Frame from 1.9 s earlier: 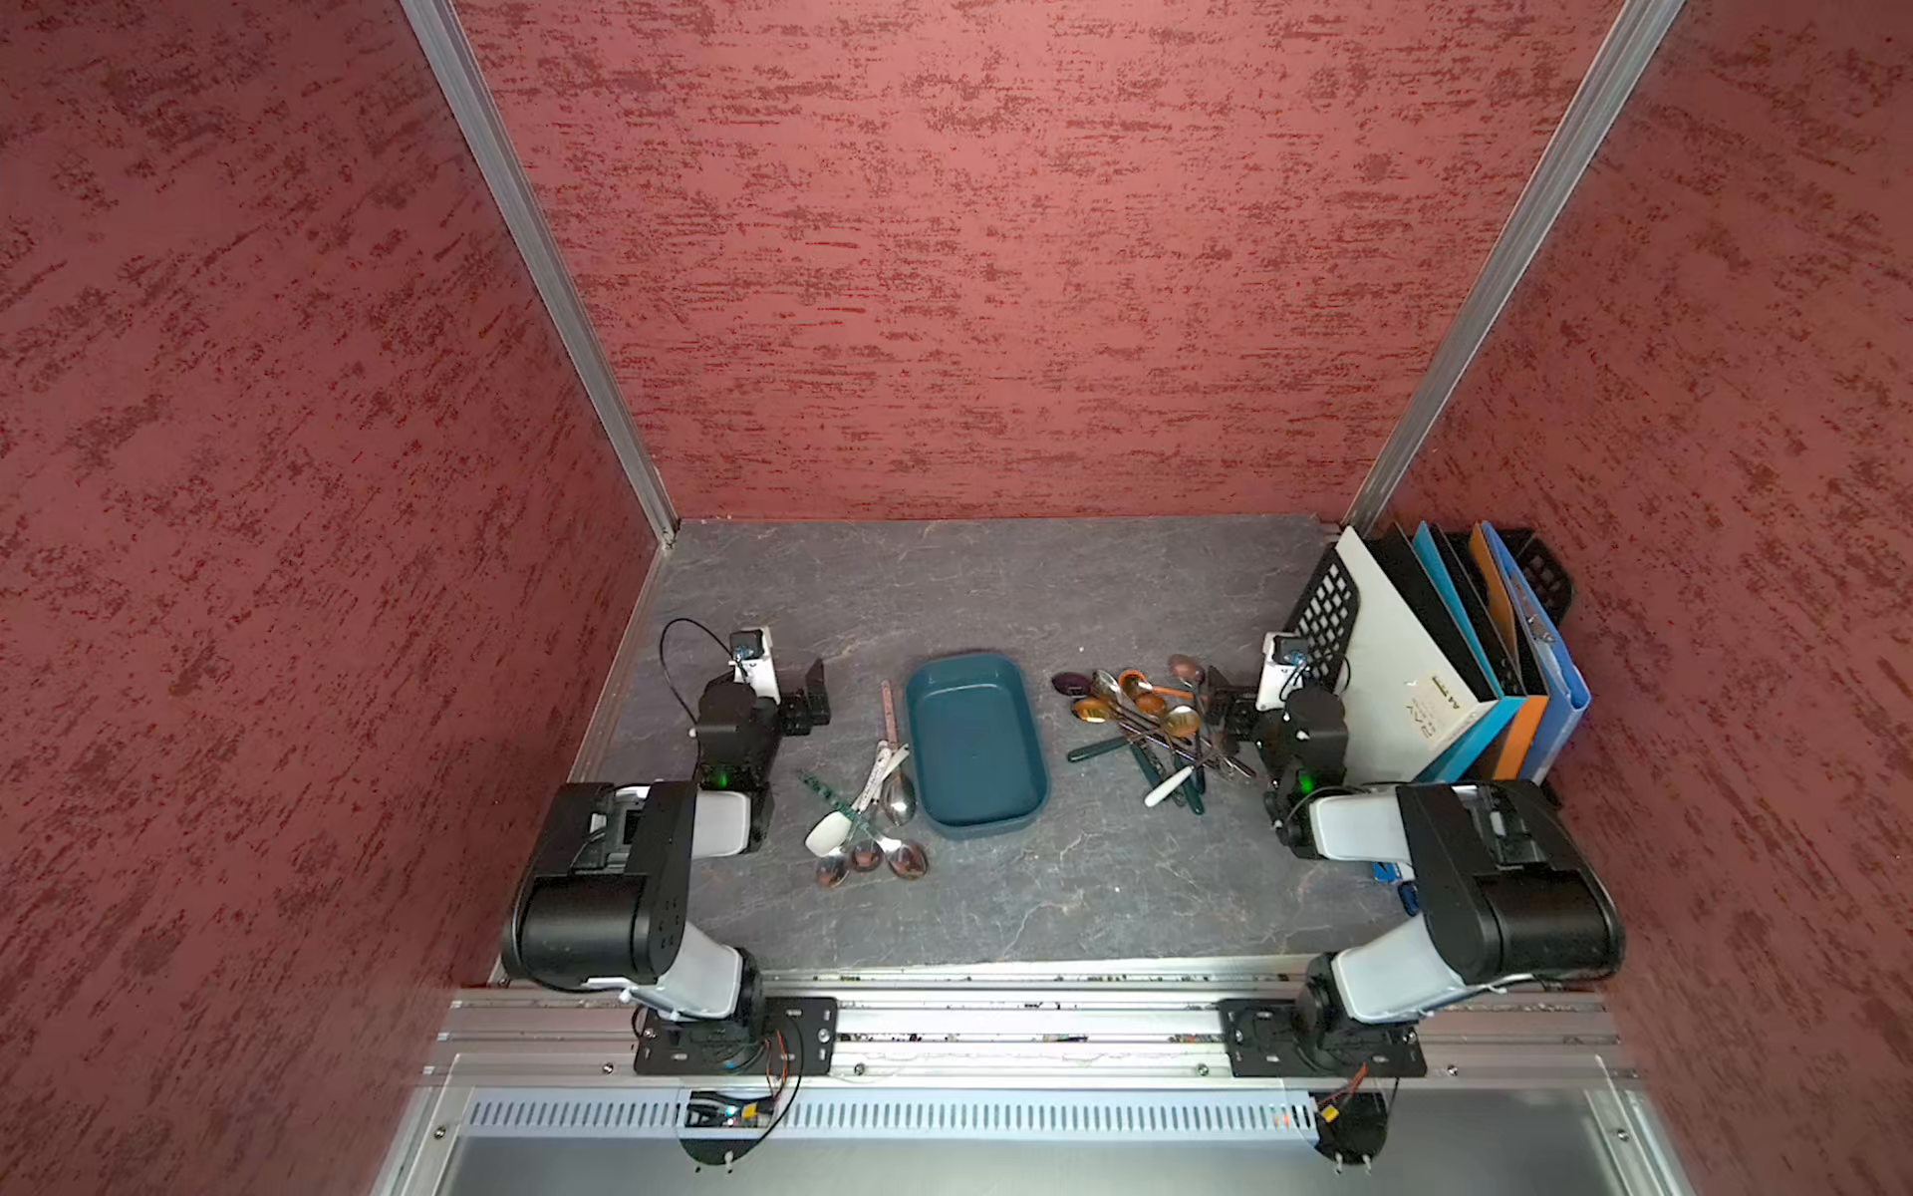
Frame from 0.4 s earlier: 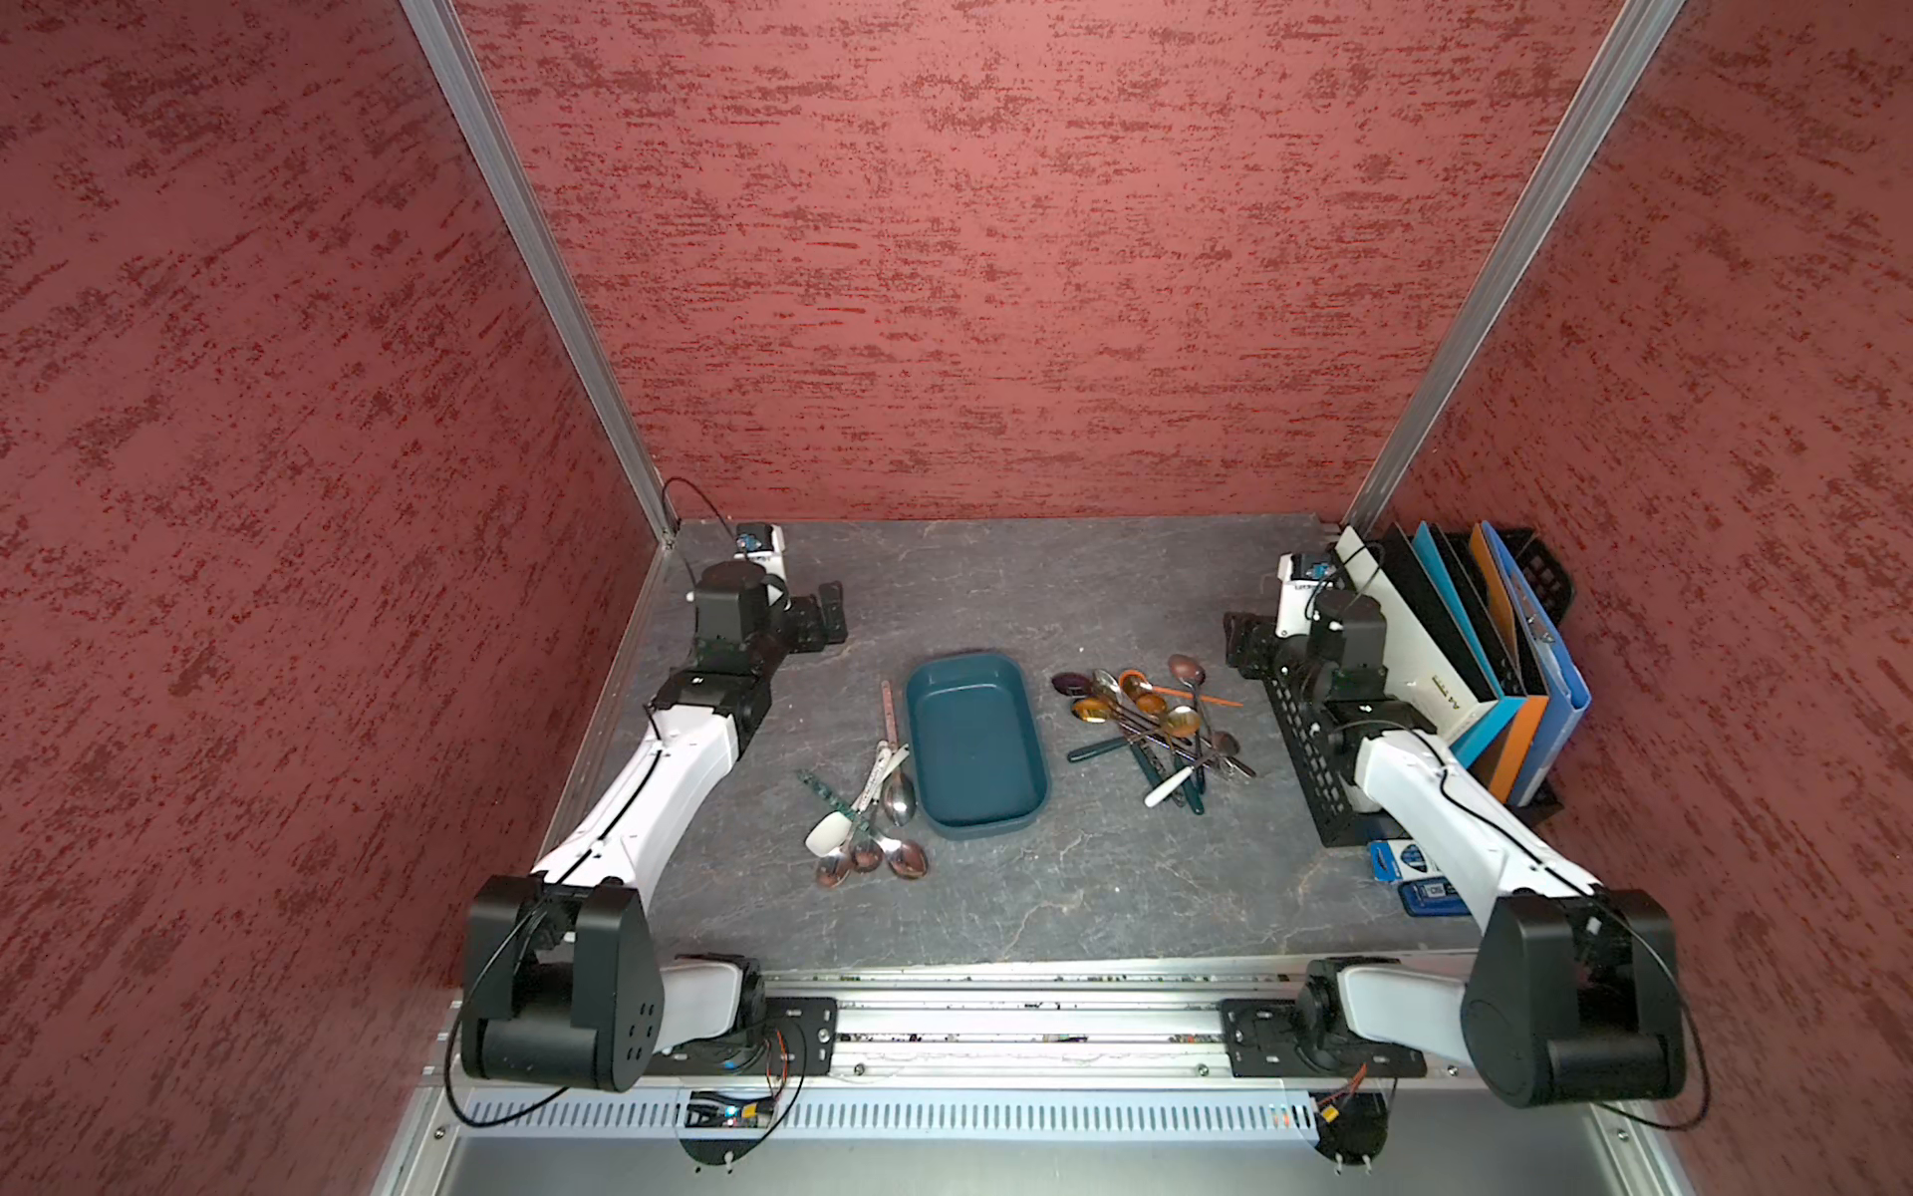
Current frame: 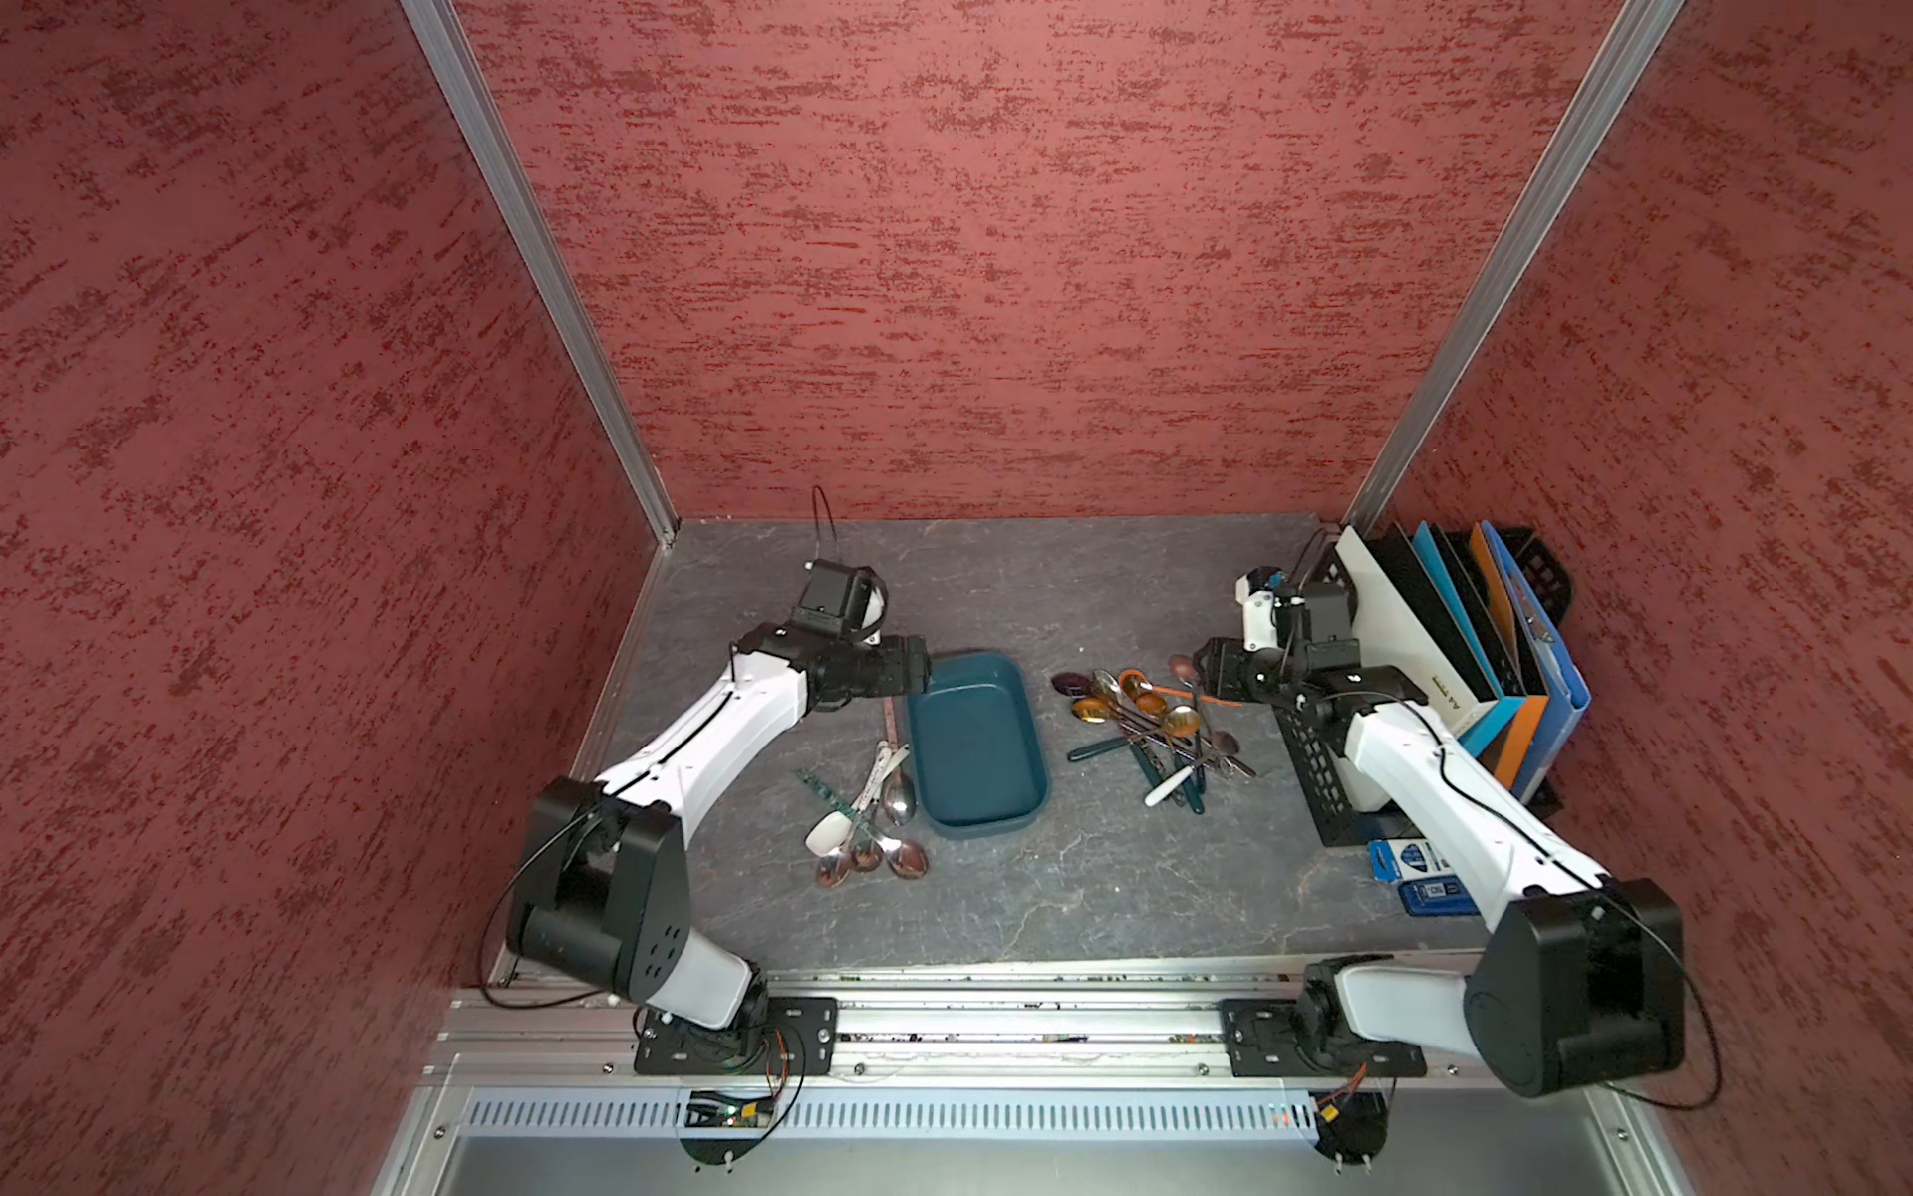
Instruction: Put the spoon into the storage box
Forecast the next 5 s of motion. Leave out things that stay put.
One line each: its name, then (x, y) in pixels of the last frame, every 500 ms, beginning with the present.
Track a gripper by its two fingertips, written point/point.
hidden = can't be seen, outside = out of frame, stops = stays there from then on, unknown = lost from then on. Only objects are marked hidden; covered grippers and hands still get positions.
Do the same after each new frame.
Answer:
teal storage box: (974, 742) (974, 742) (988, 742) (997, 734) (1005, 702) stops
robot's left gripper: (866, 675)/(929, 669) (903, 726)/(953, 719) (928, 720)/(952, 715) (944, 681)/(952, 678) (935, 660)/(942, 657) (936, 654)/(959, 651) (909, 631)/(956, 624) (888, 651)/(936, 639) stops
robot's right gripper: (1193, 661)/(1230, 663) (1164, 705)/(1198, 706) (1151, 716)/(1184, 717) (1152, 710)/(1184, 711) (1156, 727)/(1186, 731) (1123, 750)/(1153, 757) (1104, 744)/(1139, 756) (1097, 737)/(1131, 751) (1114, 754)/(1139, 763) (1125, 766)/(1138, 770) (1130, 773)/(1139, 775)

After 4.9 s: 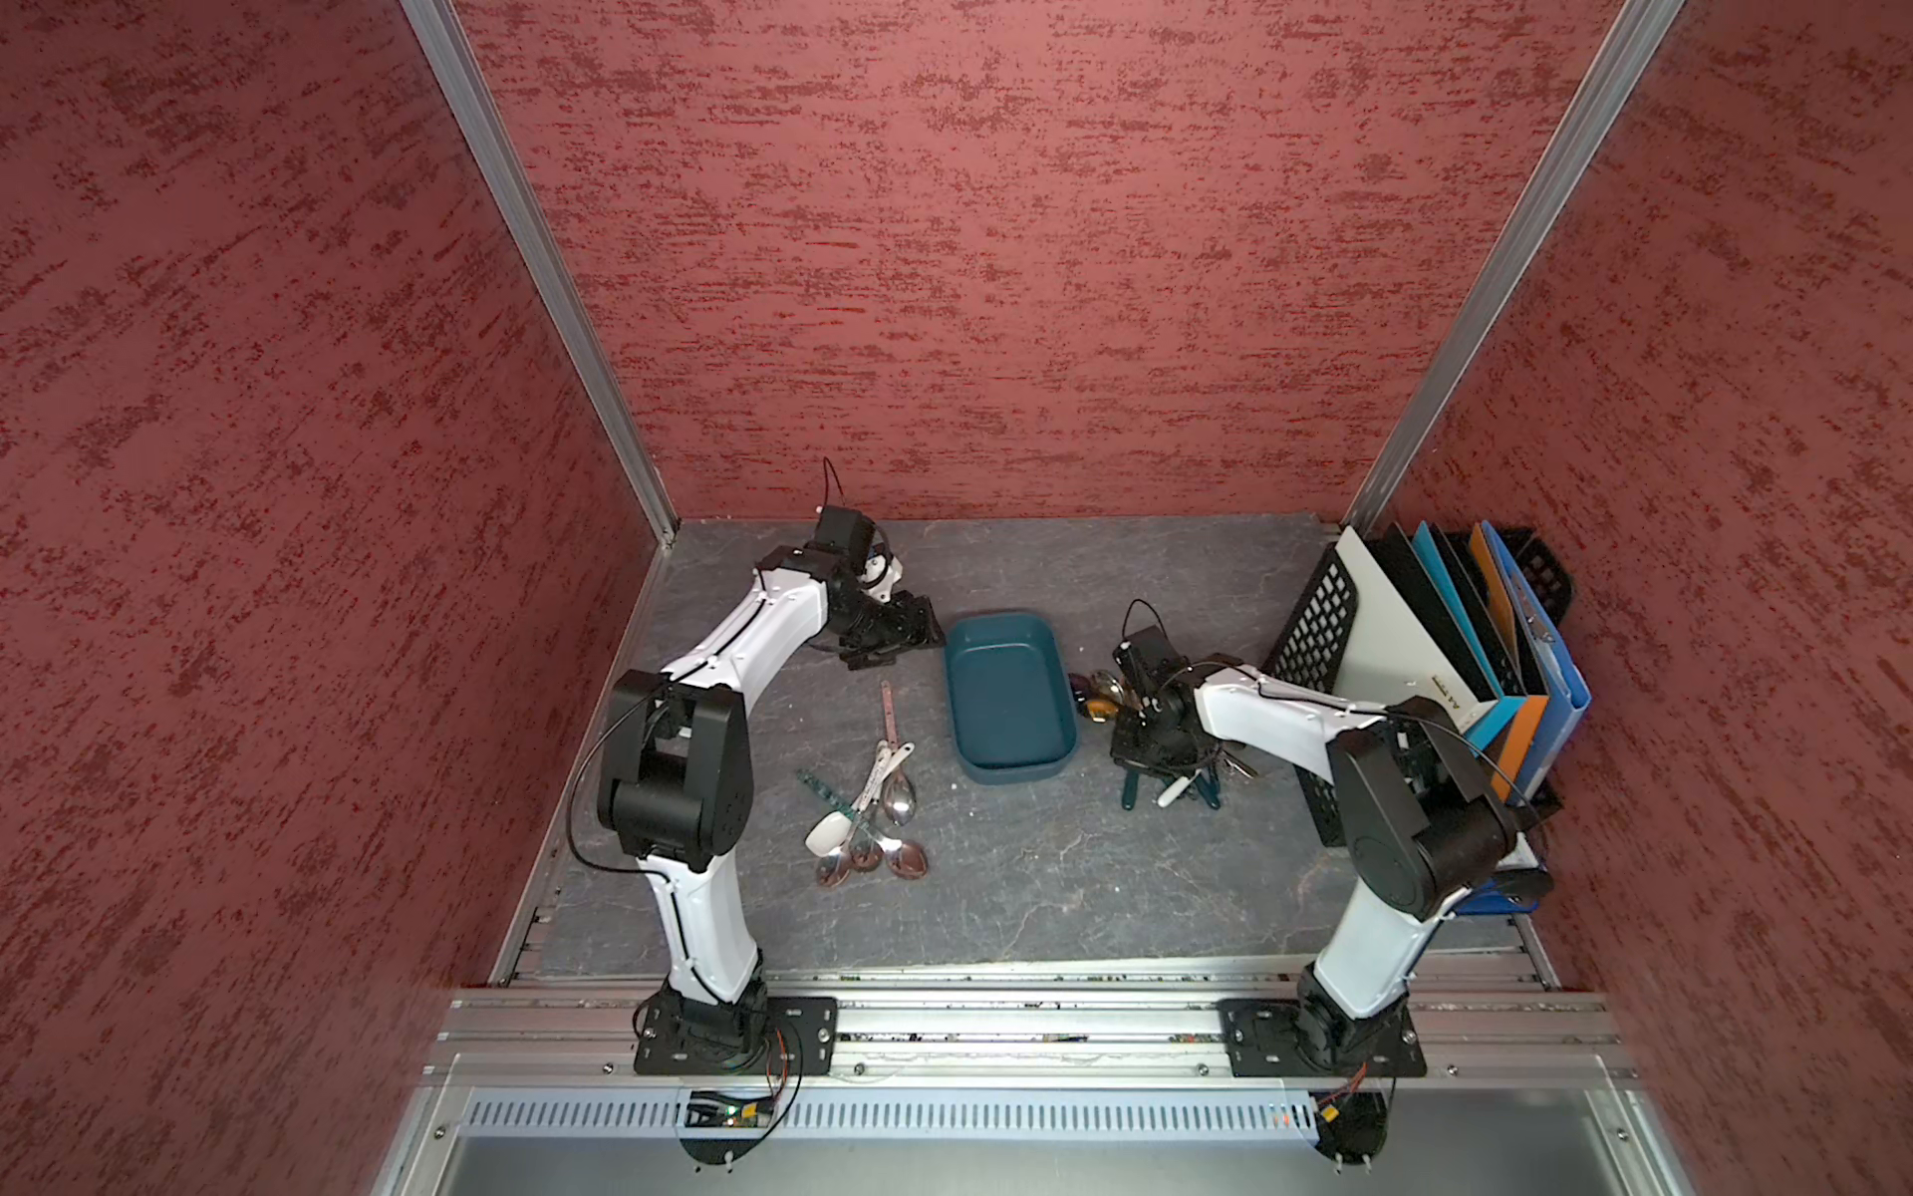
gold spoon with teal handle: (1136, 745) (1139, 745) (1115, 667) (1059, 667) (1036, 682) (1033, 699) (1031, 703) (1033, 703) (1035, 703) (1028, 703) (1019, 703)
robot's left gripper: (897, 658)/(944, 643) (888, 648)/(935, 629) (868, 656)/(914, 631) (870, 667)/(917, 645) (869, 670)/(919, 653) (879, 657)/(931, 646) (882, 666)/(935, 656) (922, 695)/(974, 687) (932, 698)/(970, 695) (922, 692)/(946, 692) (909, 688)/(955, 688)
robot's right gripper: (1128, 771)/(1137, 773) (1135, 768)/(1144, 770) (1108, 692)/(1116, 693) (1042, 682)/(1050, 682) (1039, 705)/(1047, 704) (1033, 727)/(1041, 727) (1024, 724)/(1044, 723) (1018, 687)/(1049, 685) (1065, 707)/(1099, 705) (1118, 754)/(1151, 749) (1125, 761)/(1154, 754)

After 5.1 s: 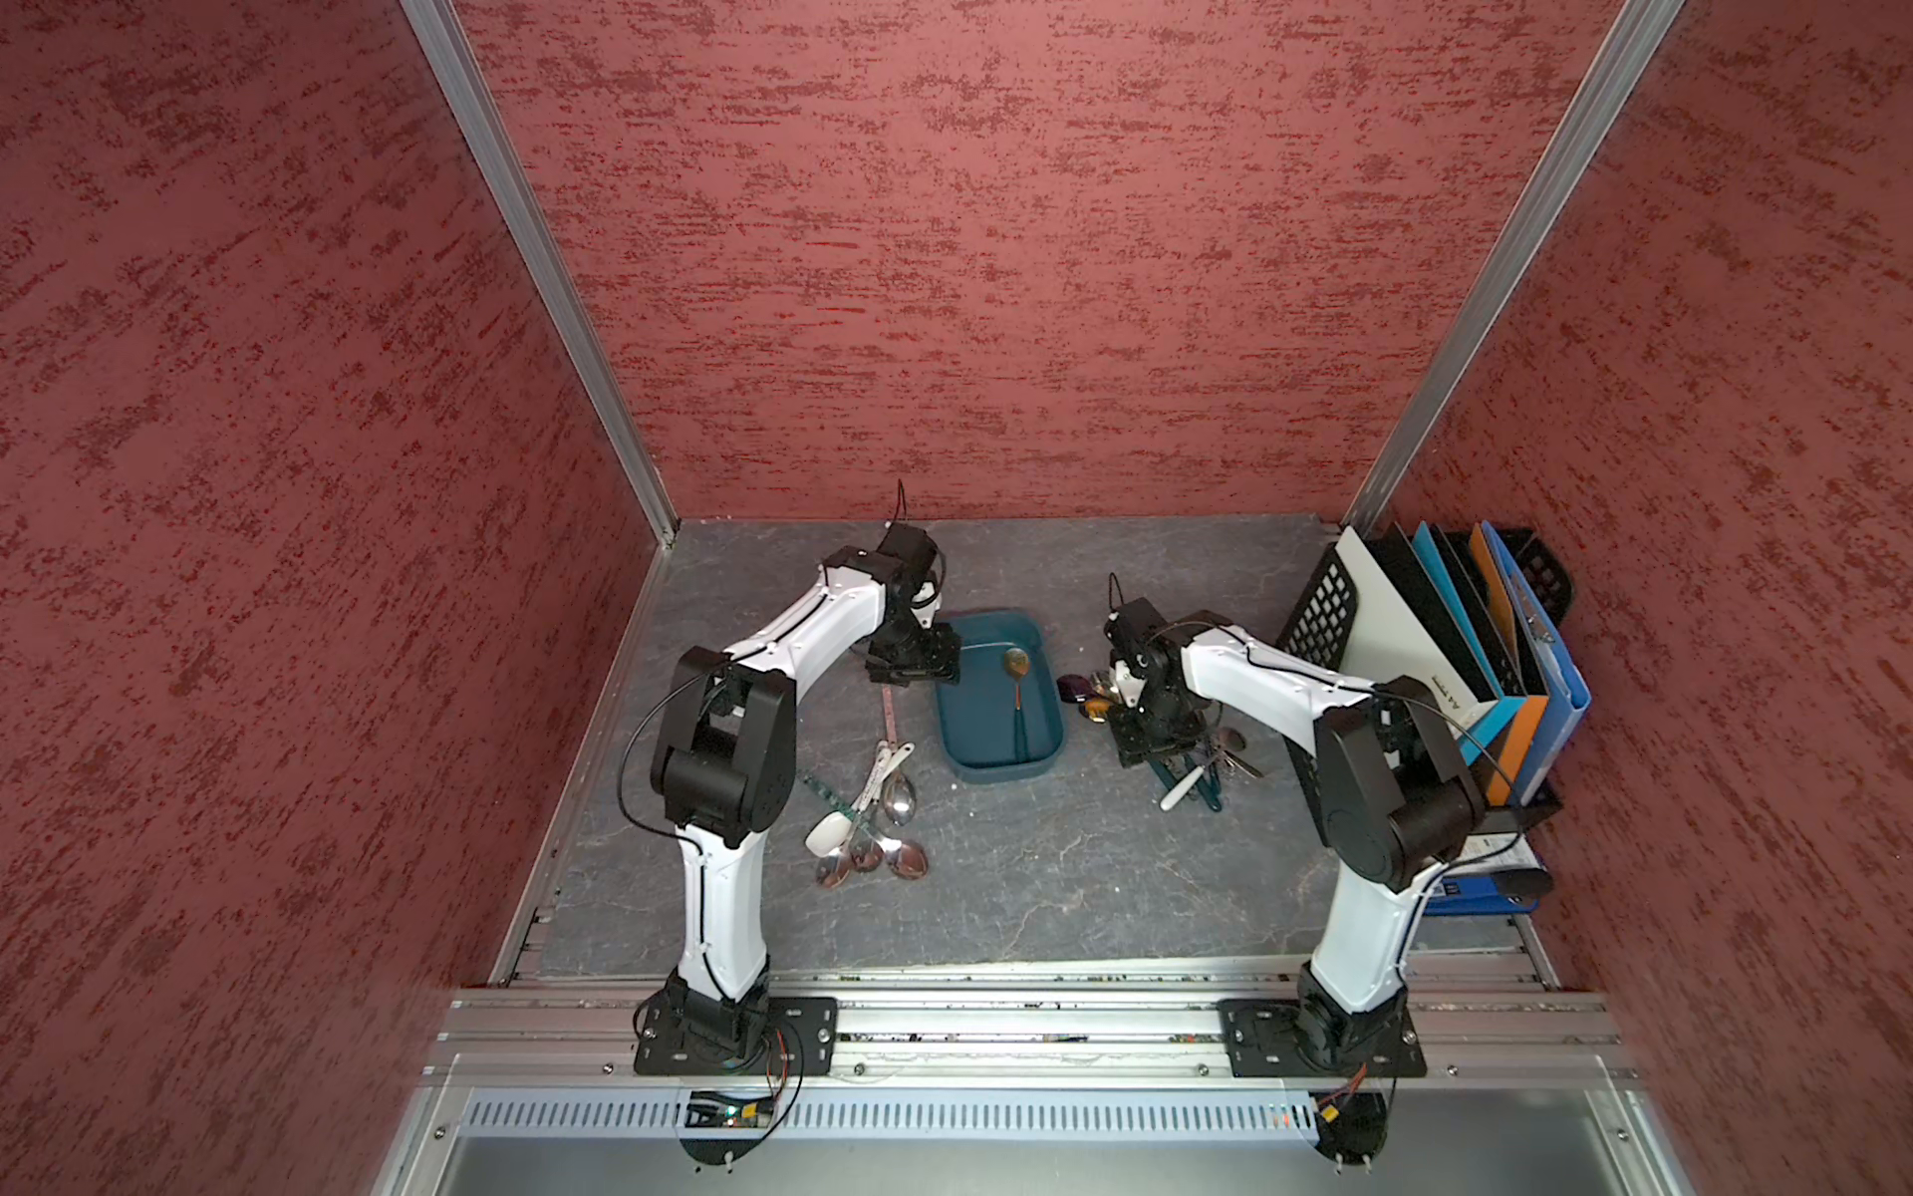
gold spoon with teal handle: (1151, 750) (1151, 748) (1151, 745) (1151, 742) (1151, 742) (1147, 745) (1139, 749) (1135, 751) (1124, 759) (1087, 795) (1079, 750)
robot's left gripper: (909, 681)/(956, 681) (900, 674)/(948, 669) (902, 671)/(949, 666) (903, 667)/(951, 661) (905, 664)/(952, 658) (906, 659)/(953, 653) (904, 669)/(951, 662) (897, 671)/(944, 664) (885, 662)/(933, 654) stops
robot's right gripper: (1126, 763)/(1155, 756) (1127, 760)/(1152, 754) (1135, 755)/(1161, 748) (1141, 749)/(1167, 740) (1144, 754)/(1169, 746) (1143, 755)/(1164, 750) (1131, 767)/(1150, 764) (1131, 768)/(1143, 766) (1119, 776)/(1127, 775) (1086, 819)/(1093, 819) (1088, 809)/(1095, 809)

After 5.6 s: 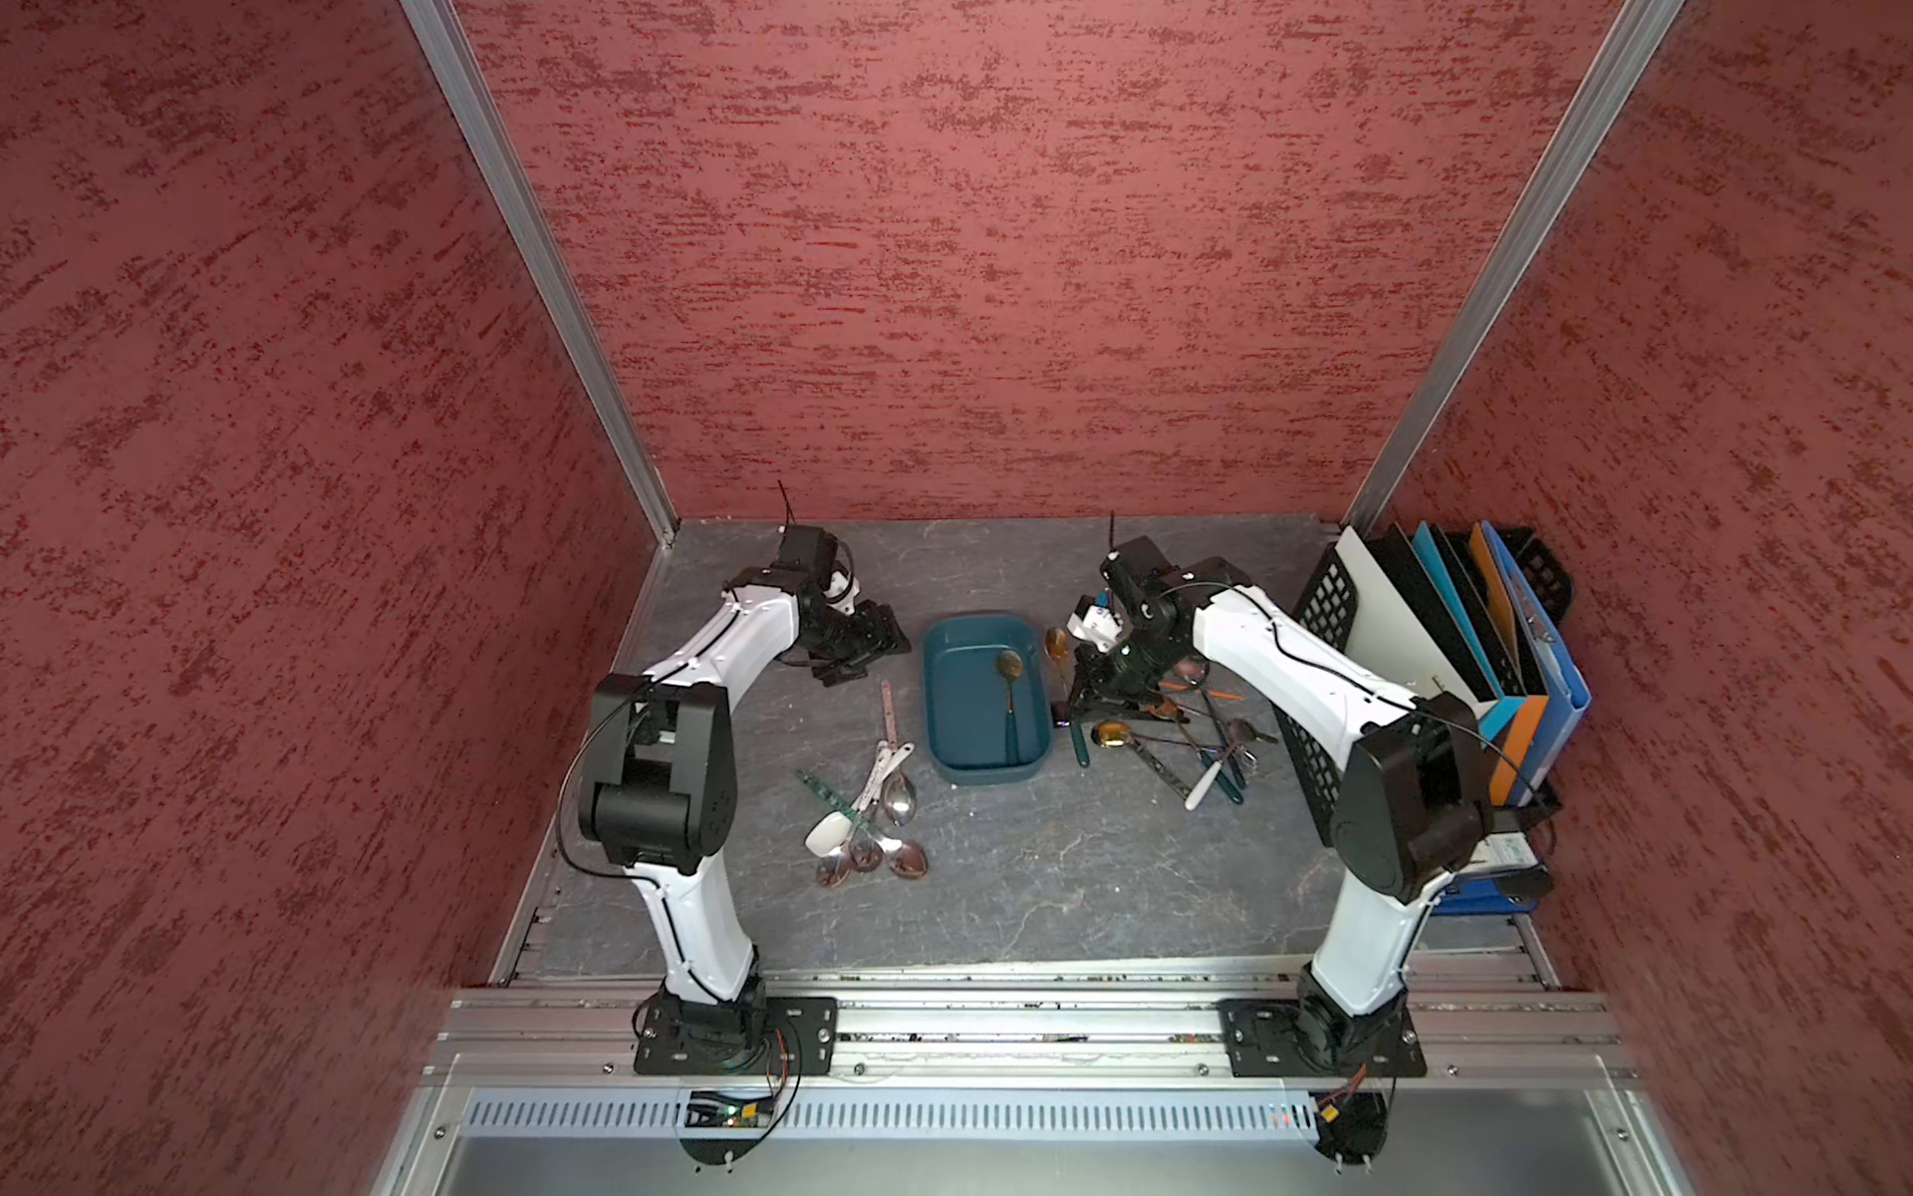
gold spoon with teal handle: (1070, 700) (1039, 695) (1007, 691) stops
robot's left gripper: (868, 671)/(910, 648) (862, 678)/(904, 655) (856, 687)/(899, 665) (857, 688)/(901, 667) (865, 678)/(911, 660) (877, 669)/(925, 656) (917, 686)/(966, 679) (922, 698)/(962, 694) (905, 692)/(937, 689) stops
robot's right gripper: (1067, 719)/(1074, 719) (1031, 697)/(1038, 698) (1010, 706)/(1017, 706) (1013, 717)/(1020, 717) (1011, 717)/(1023, 716) (1008, 707)/(1034, 704) (1044, 686)/(1076, 678) (1121, 742)/(1155, 732) (1130, 774)/(1163, 765) (1135, 765)/(1165, 756) (1145, 737)/(1171, 723)

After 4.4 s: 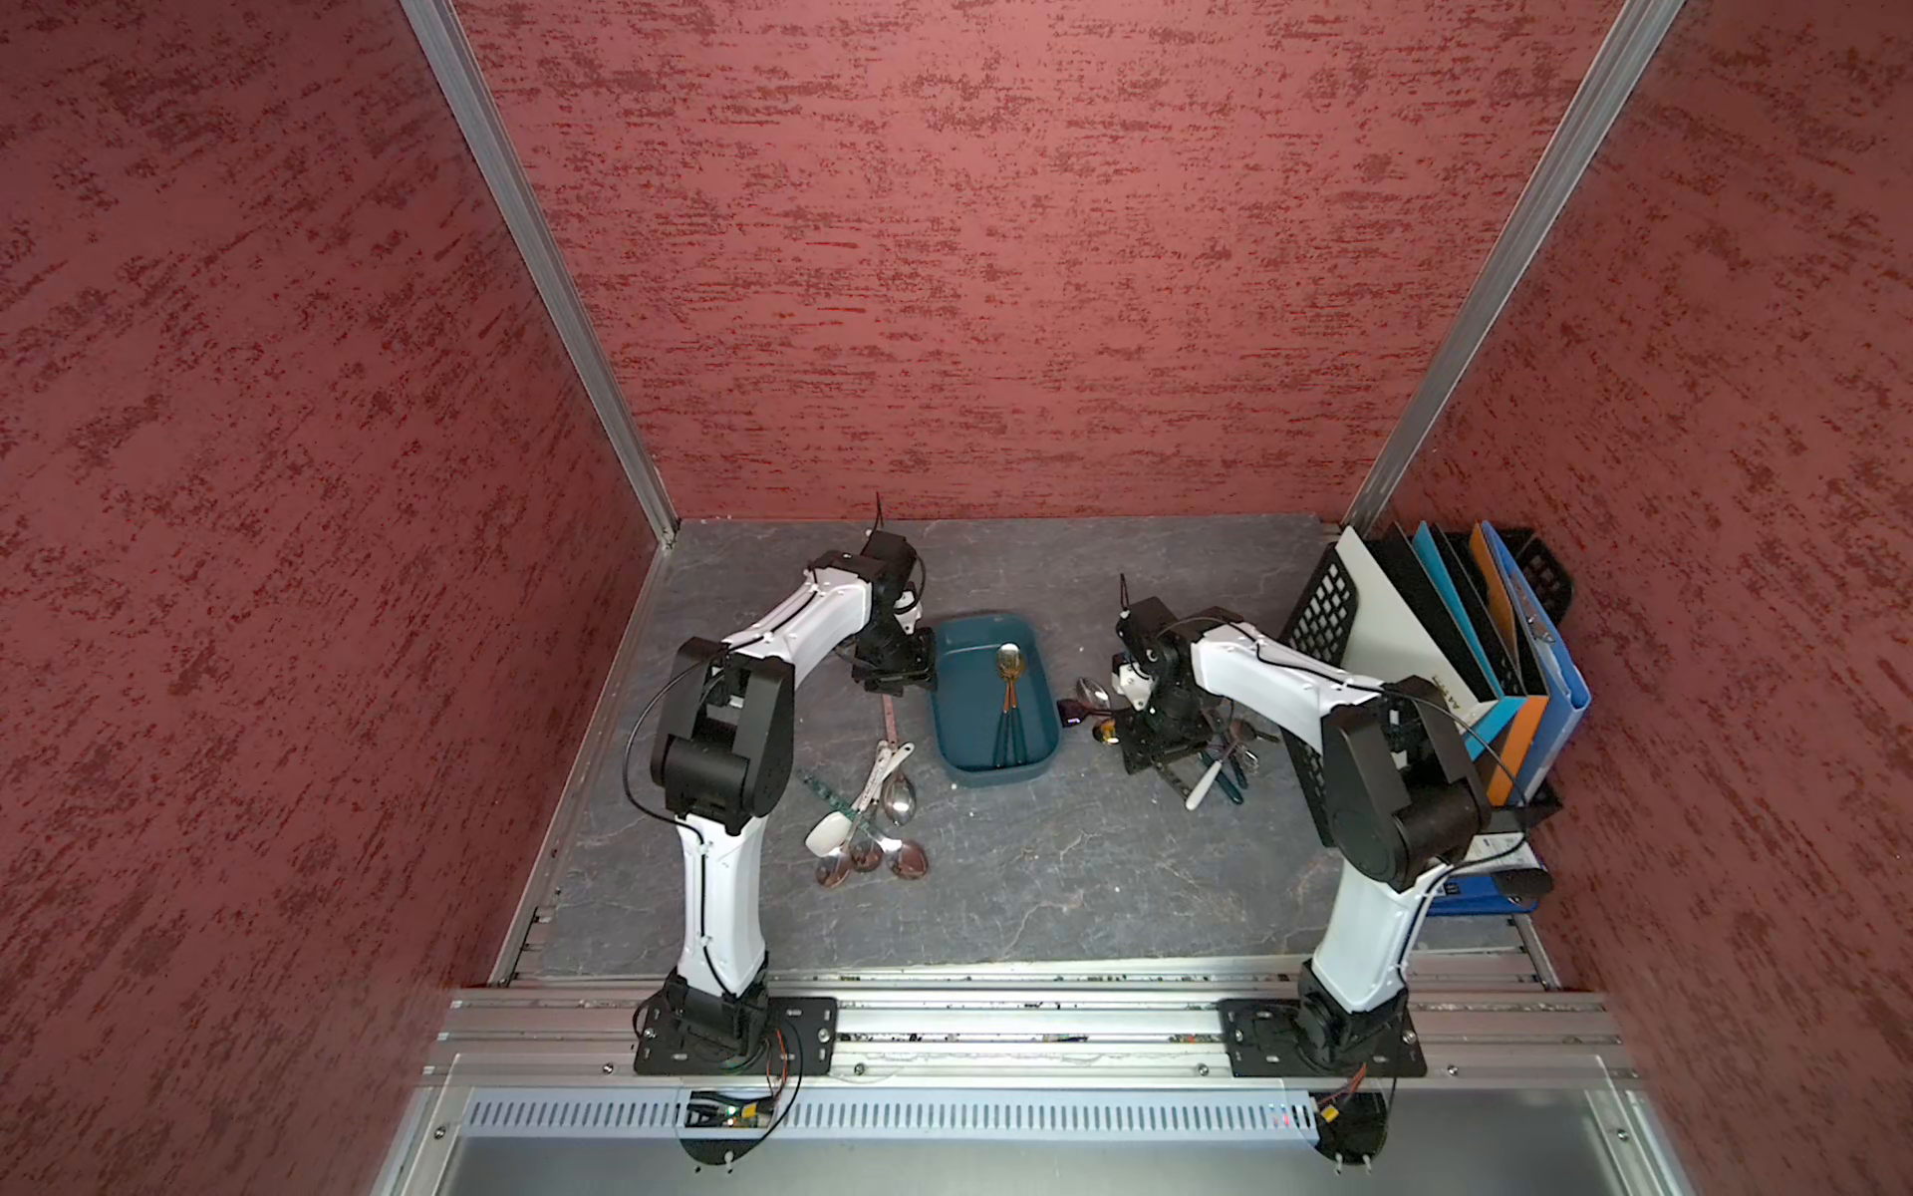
gold spoon with dark handle: (1157, 742) (1157, 742) (1157, 742) (1157, 742) (1157, 744) (1157, 745) (1157, 745) (1148, 753) (1139, 759) (1127, 762) (1115, 750)
copper spoon with teal handle: (1205, 750) (1205, 750) (1205, 750) (1205, 750) (1201, 758) (1199, 762) (1199, 762) (1173, 775) (1154, 783) (1139, 789) (1127, 783)
spoon with patterned handle: (1139, 742) (1139, 742) (1139, 742) (1139, 742) (1137, 744) (1136, 745) (1136, 745) (1125, 740) (1109, 736) stops
robot's right gripper: (1131, 770)/(1162, 760) (1145, 743)/(1172, 729) (1150, 742)/(1172, 725) (1154, 752)/(1171, 737) (1150, 750)/(1159, 743) (1145, 753)/(1158, 743) (1148, 748)/(1154, 743) (1144, 748)/(1146, 747) (1123, 753)/(1124, 752) (1111, 754)/(1113, 753) (1104, 736)/(1106, 735)

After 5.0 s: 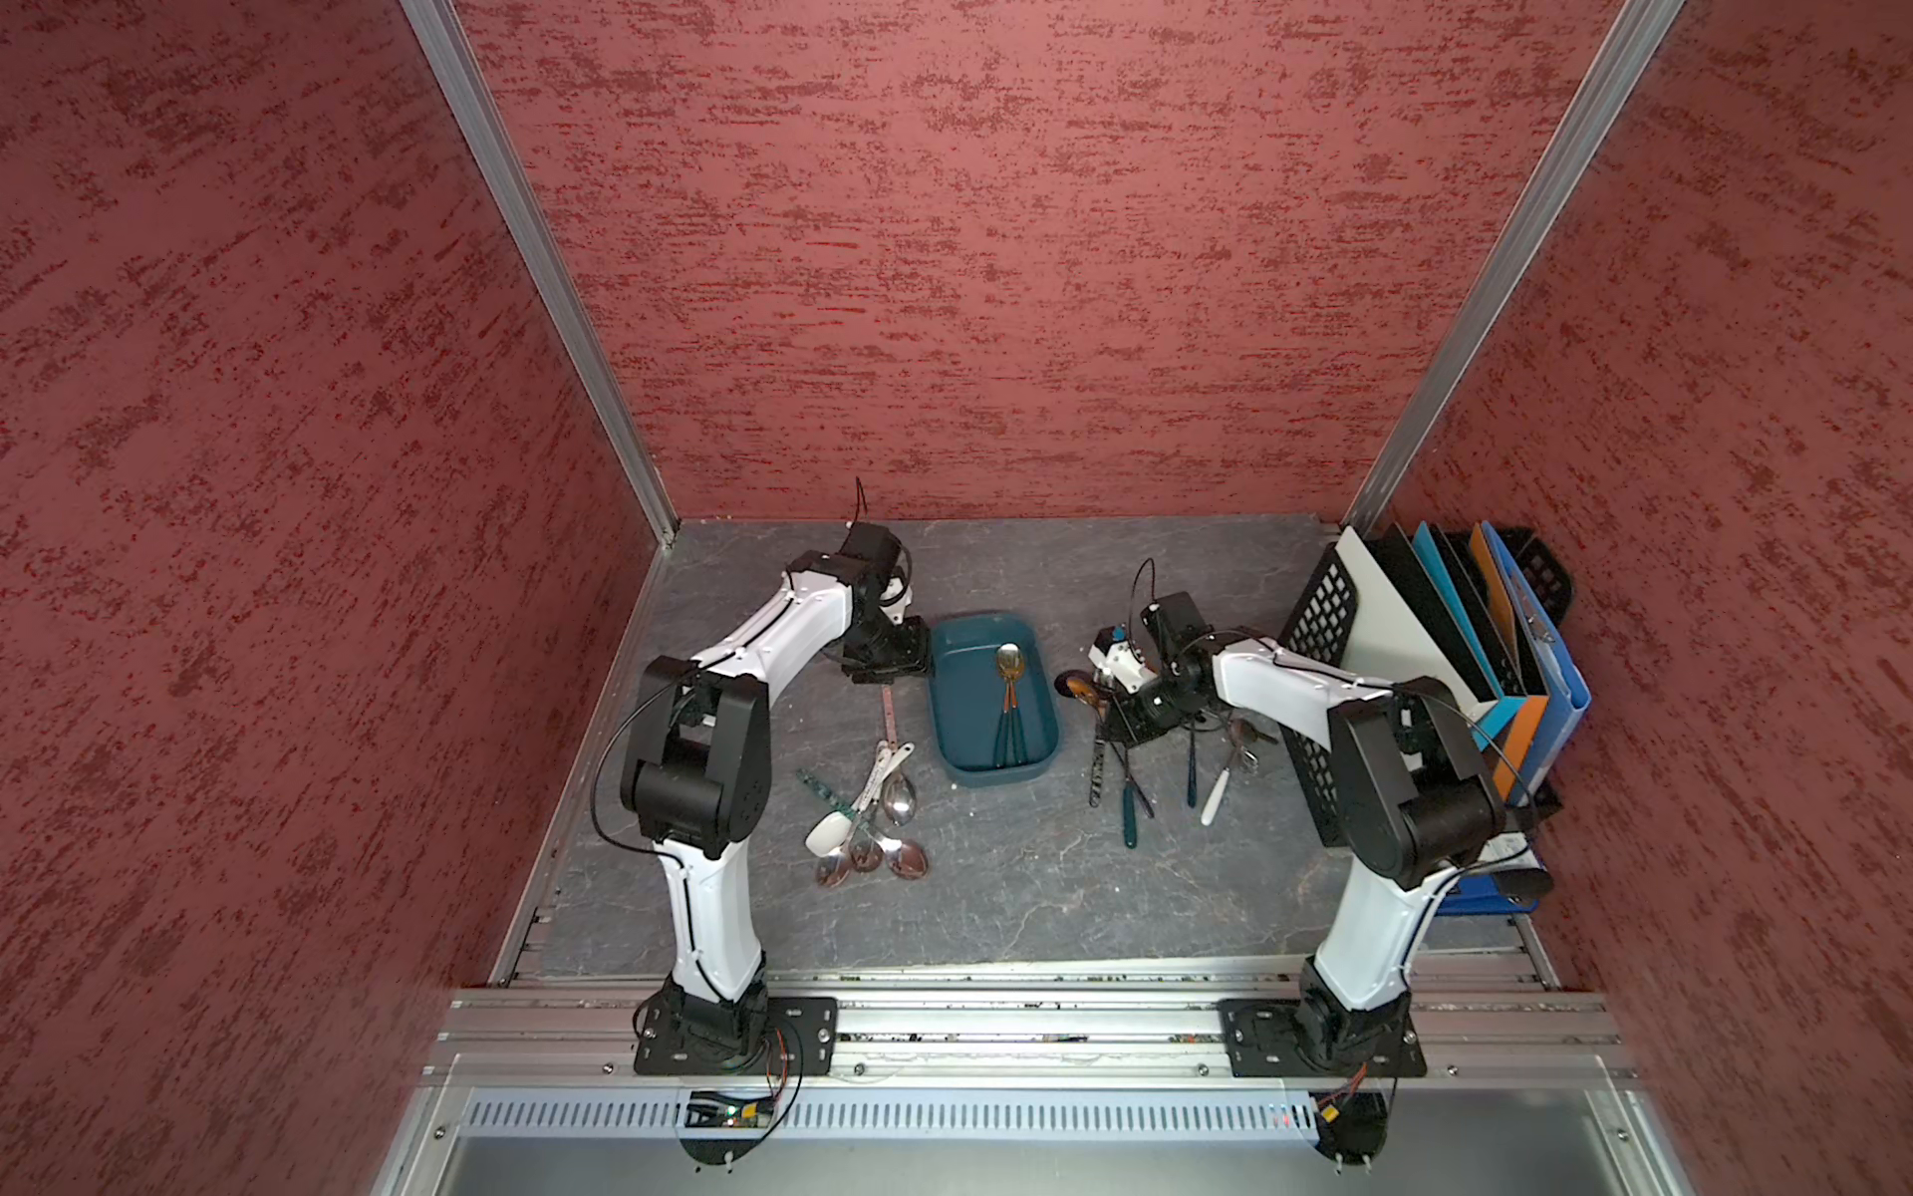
gold spoon with dark handle: (1115, 750) (1103, 724) (1094, 709) (1076, 680) (1059, 652) (1024, 663) (1004, 691) (1004, 709) stops
robot's right gripper: (1104, 736)/(1106, 735) (1099, 714)/(1100, 714) (1088, 695)/(1089, 695) (1090, 663)/(1091, 663) (1062, 633)/(1064, 633) (1018, 661)/(1019, 661) (1005, 686)/(1007, 686) (1007, 699)/(1008, 699) (1007, 699)/(1015, 699) (1010, 697)/(1027, 697) (1065, 698)/(1090, 698)

